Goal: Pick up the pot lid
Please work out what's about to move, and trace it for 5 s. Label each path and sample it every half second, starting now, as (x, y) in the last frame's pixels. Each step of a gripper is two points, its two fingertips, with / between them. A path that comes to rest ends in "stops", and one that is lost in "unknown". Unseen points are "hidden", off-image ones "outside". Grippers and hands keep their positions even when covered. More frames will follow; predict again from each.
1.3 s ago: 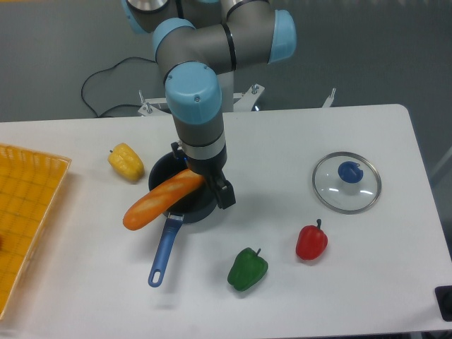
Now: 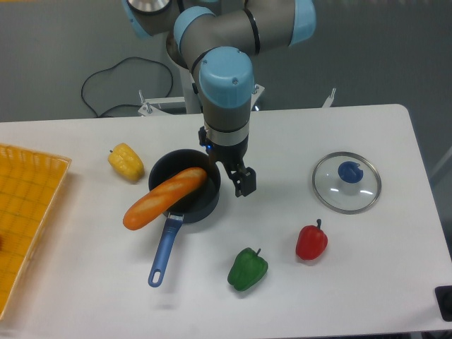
gripper: (241, 193)/(217, 163) (251, 190)/(226, 161) (282, 189)/(259, 159) (317, 190)/(296, 160) (347, 198)/(328, 168) (361, 197)/(344, 168) (367, 191)/(348, 162) (362, 190)/(345, 161) (360, 190)/(343, 161) stops

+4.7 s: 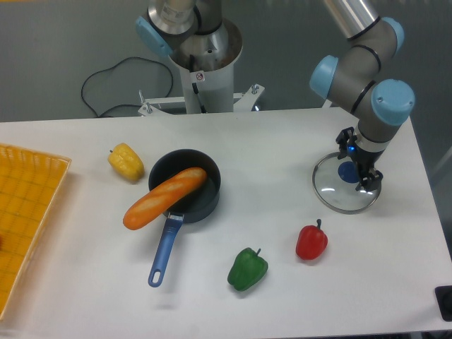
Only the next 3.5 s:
glass pot lid with blue knob: (347, 182) (347, 182) (347, 182) (347, 182) (342, 182) (314, 180) (281, 186) (247, 190)
gripper: (358, 188)/(342, 159) (357, 187)/(341, 160) (354, 183)/(344, 166) (360, 184)/(351, 169) (351, 184)/(341, 168) (321, 180)/(311, 163) (289, 186)/(279, 169) (247, 190)/(236, 173)

